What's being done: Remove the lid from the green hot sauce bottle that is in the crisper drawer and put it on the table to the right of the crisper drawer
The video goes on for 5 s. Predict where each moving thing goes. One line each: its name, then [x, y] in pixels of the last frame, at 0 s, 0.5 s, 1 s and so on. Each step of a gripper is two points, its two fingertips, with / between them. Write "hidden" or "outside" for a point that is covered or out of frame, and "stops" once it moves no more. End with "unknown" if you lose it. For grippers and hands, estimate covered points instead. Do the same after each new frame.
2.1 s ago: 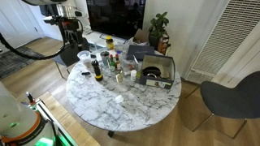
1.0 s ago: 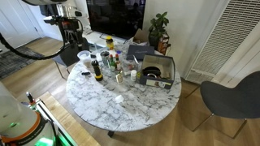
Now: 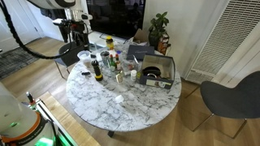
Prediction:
gripper: [87, 50]/[80, 48] [98, 54]/[93, 50] [105, 56]/[102, 51] [105, 55]/[102, 50] [108, 54]/[104, 49] [111, 57]/[106, 51] [113, 58]/[109, 53] [113, 57]/[110, 53] [112, 57]/[110, 55] stops

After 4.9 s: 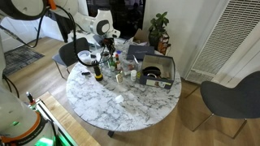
small red bottle cap: [112, 54] [111, 53] [106, 56] [111, 66] [115, 74] [119, 82] [118, 84] [116, 86] [116, 87] hidden hidden
gripper: [112, 55]/[111, 54] [111, 55]/[110, 53] [106, 58]/[105, 57] [111, 69]/[111, 67] [118, 76]/[118, 74] [121, 84]/[120, 82] [120, 87]/[120, 84] [118, 88]/[119, 85] [118, 89]/[119, 86] [120, 89]/[120, 83] [121, 84]/[118, 76]

